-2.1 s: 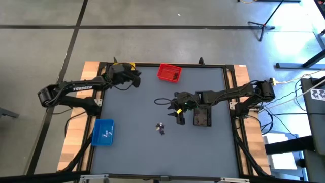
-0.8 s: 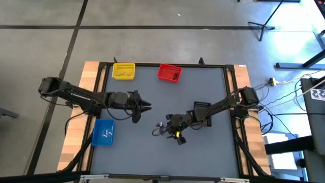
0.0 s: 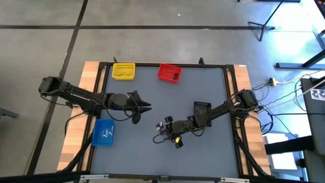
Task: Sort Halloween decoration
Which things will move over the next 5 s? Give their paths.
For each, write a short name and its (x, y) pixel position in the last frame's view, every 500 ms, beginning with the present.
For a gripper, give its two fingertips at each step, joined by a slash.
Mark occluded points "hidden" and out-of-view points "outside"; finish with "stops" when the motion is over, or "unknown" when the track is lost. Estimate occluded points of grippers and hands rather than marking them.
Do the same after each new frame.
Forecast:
black toy spider: (161, 132) (161, 132) (161, 132) (161, 132) (161, 132) (161, 131) (161, 131) (161, 128) (162, 120) (166, 93) (170, 75)
robot's right gripper: (164, 139)/(162, 133) (163, 139)/(161, 134) (162, 137)/(161, 131) (162, 134)/(161, 129) (162, 132)/(162, 130) (162, 130)/(162, 130) (162, 130)/(162, 130) (162, 128)/(162, 128) (163, 120)/(163, 120) (165, 91)/(165, 91) (172, 72)/(172, 72)

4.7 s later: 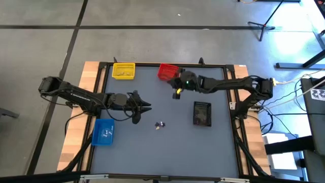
black toy spider: (167, 82) (172, 70) (172, 71) (168, 72) (164, 71) stops
robot's left gripper: (151, 105)/(151, 109) (151, 105)/(151, 108) (151, 105)/(151, 108) (151, 105)/(151, 108) (151, 105)/(151, 109) (157, 117)/(157, 120) (160, 121)/(160, 124) (163, 124)/(163, 128) stops
robot's right gripper: (167, 82)/(167, 82) (173, 70)/(173, 70) stops

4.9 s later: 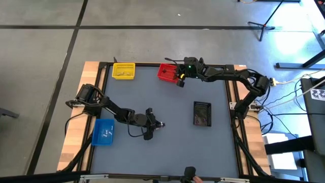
small purple decoration: (159, 125) (161, 124) (163, 123) (175, 119) (193, 118) (201, 120) stops
robot's left gripper: (161, 124)/(161, 127) (161, 126)/(161, 126) (162, 125)/(162, 125) (175, 119)/(175, 119) (193, 118)/(193, 118) (200, 121)/(200, 121) (200, 119)/(200, 120) (200, 118)/(200, 121) (198, 117)/(198, 121) (189, 118)/(189, 122) (170, 124)/(171, 127)

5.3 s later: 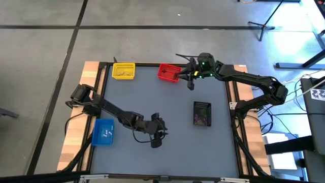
robot's left gripper: (168, 130)/(168, 134) (164, 127)/(165, 130) (159, 127)/(160, 130) (158, 126)/(159, 130) (158, 127)/(159, 130) (158, 127)/(159, 130) (157, 128)/(158, 131) (157, 129)/(157, 130) (157, 124)/(158, 125) (148, 90)/(149, 91) (133, 68)/(134, 68)

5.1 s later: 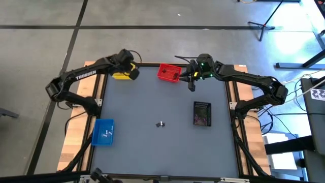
robot's left gripper: (131, 66)/(131, 67) (129, 69)/(129, 69) (128, 71)/(128, 71) (127, 70)/(128, 71) (127, 67)/(130, 69) (141, 79)/(143, 81) (152, 101)/(153, 104) (155, 116)/(155, 120) (157, 123)/(158, 126) (157, 123)/(157, 126) (152, 122)/(152, 125)
robot's right gripper: (179, 79)/(179, 76) (180, 80)/(180, 77) (181, 82)/(181, 79) (181, 82)/(181, 79) (181, 82)/(181, 79) (180, 88)/(180, 85) (180, 93)/(180, 91) (179, 99)/(179, 96) (178, 107)/(177, 104) (172, 122)/(171, 118) (167, 128)/(165, 125)

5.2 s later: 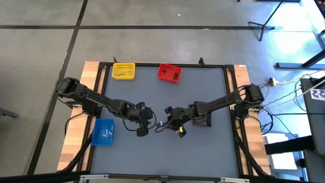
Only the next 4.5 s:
small black decoration: (163, 125) (163, 125) (163, 125) (163, 125) (163, 125) (163, 125) (163, 125) (163, 125) (162, 123) (162, 117)
robot's right gripper: (166, 128)/(164, 125) (164, 129)/(163, 126) (165, 129)/(163, 126) (164, 126)/(163, 123) (164, 125)/(162, 123) (164, 125)/(163, 123) (163, 124)/(163, 124) (163, 123)/(163, 123) (162, 122)/(162, 122) (164, 118)/(164, 118)

